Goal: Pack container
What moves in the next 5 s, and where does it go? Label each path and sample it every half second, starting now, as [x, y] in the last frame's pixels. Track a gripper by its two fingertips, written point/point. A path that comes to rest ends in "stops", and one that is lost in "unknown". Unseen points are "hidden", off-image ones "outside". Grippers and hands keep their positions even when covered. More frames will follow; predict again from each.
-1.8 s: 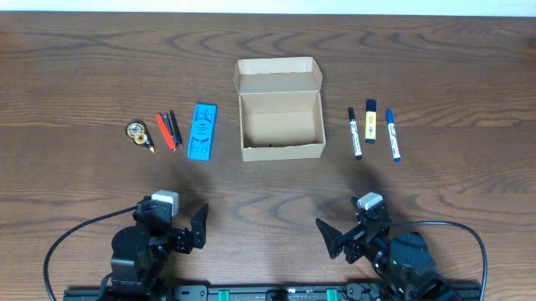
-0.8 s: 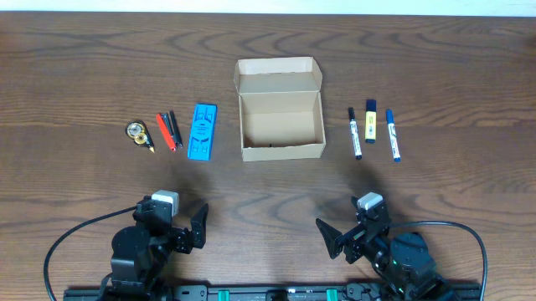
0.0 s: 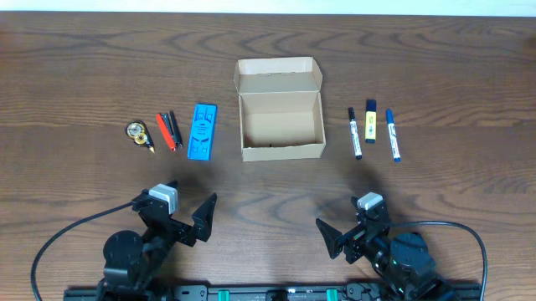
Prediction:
blue rectangular eraser: [202, 131] [202, 131] [202, 131] [202, 131] [202, 131] [202, 131] [202, 131] [203, 113] [244, 101] [280, 113] [285, 124]
robot's left gripper: [178, 181]/[215, 195] [166, 146]/[208, 157] [170, 104]/[209, 109] [178, 115]/[214, 122] [186, 124]/[220, 133] [186, 128]/[219, 137] [192, 130]/[213, 136] [194, 124]/[211, 129] [225, 73]/[241, 88] [276, 109]/[282, 129] [279, 117]/[281, 137]

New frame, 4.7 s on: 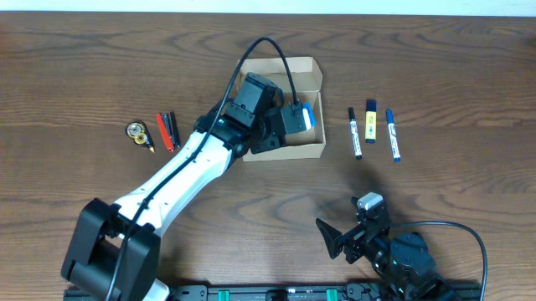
open cardboard box: [280, 110] [280, 110] [280, 110] [278, 113] [275, 117] stops
blue rectangular eraser: [286, 122] [284, 125] [283, 127] [278, 132] [272, 136] [269, 141] stops
robot's left gripper: [278, 113]/[282, 134] [278, 120]/[281, 140] [279, 120]/[280, 140] [271, 127]/[273, 146] [266, 128]/[268, 147] [265, 124]/[269, 150] [268, 93]/[280, 127] [204, 69]/[233, 88] [137, 93]/[171, 92] [149, 125]/[181, 118] [162, 131]/[190, 125]

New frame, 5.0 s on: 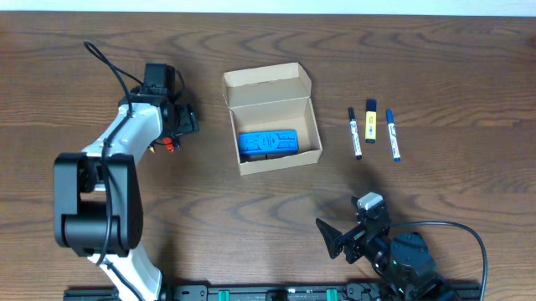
red and black stapler: [169, 130] [169, 130] [173, 130] hidden hidden hidden hidden hidden [261, 125] stops
robot's left gripper: [162, 131]/[190, 125] [166, 134]/[186, 129] [171, 132]/[180, 130] [170, 108]/[179, 107] [254, 87]/[260, 95] [277, 122]/[278, 132] [263, 124]/[264, 132] [260, 123]/[261, 132] [259, 119]/[262, 136] [257, 113]/[260, 128] [177, 60]/[199, 69]

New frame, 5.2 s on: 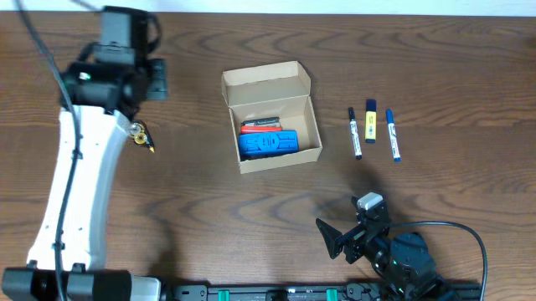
robot's left gripper: [121, 79]/[152, 79] [105, 121]/[143, 104] [129, 133]/[162, 120] [125, 140]/[157, 126] [127, 143]/[159, 127] [137, 138]/[155, 129] [140, 137]/[152, 131] [138, 112]/[152, 108] [244, 89]/[256, 98] [273, 123]/[277, 136] [263, 129]/[265, 141]

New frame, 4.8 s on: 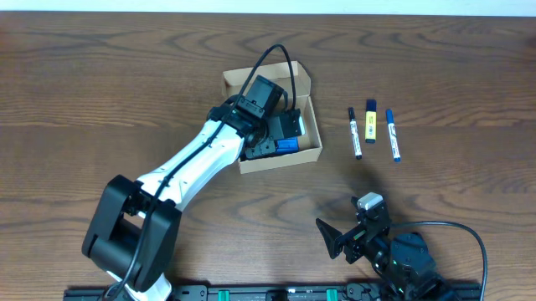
open cardboard box: [271, 117] [271, 117] [271, 117] [271, 117] [271, 117] [265, 120] [256, 124] [258, 122] [260, 120] stops
blue rectangular eraser: [268, 143] [268, 143] [268, 143] [268, 143] [268, 143] [259, 146] [248, 148] [251, 147] [253, 146] stops
red and black stapler: hidden hidden hidden [261, 125] [261, 125] [255, 127] stops
black and yellow correction tape: hidden hidden hidden [262, 137] [262, 137] [254, 138] [245, 140] [246, 140] stops
robot's left gripper: [265, 128]/[268, 140] [259, 123]/[263, 143] [258, 116]/[264, 136] [222, 95]/[247, 111] [214, 125]/[240, 130] [200, 129]/[226, 132] [210, 131]/[217, 132] [221, 135]/[222, 135] [223, 135]/[223, 135] [212, 133]/[233, 134] [181, 123]/[214, 141]

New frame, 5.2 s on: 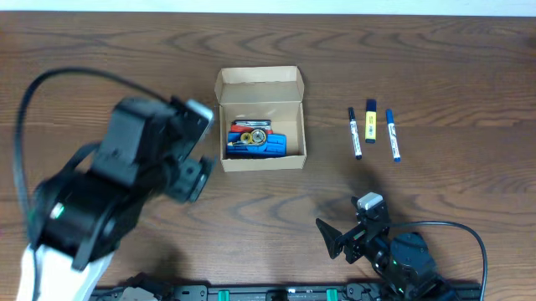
yellow highlighter with dark cap: [370, 121] [370, 121] [370, 121] [370, 121] [370, 121] [370, 121] [370, 121] [370, 120] [370, 117] [359, 113] [304, 108]
robot's right gripper: [318, 220]/[351, 200] [318, 220]/[351, 200] [314, 214]/[340, 204] [326, 197]/[356, 197] [351, 121]/[392, 128] [364, 104]/[402, 110] [361, 110]/[388, 114] [361, 117]/[381, 119] [367, 117]/[373, 117] [367, 93]/[374, 94] [297, 95]/[304, 95]

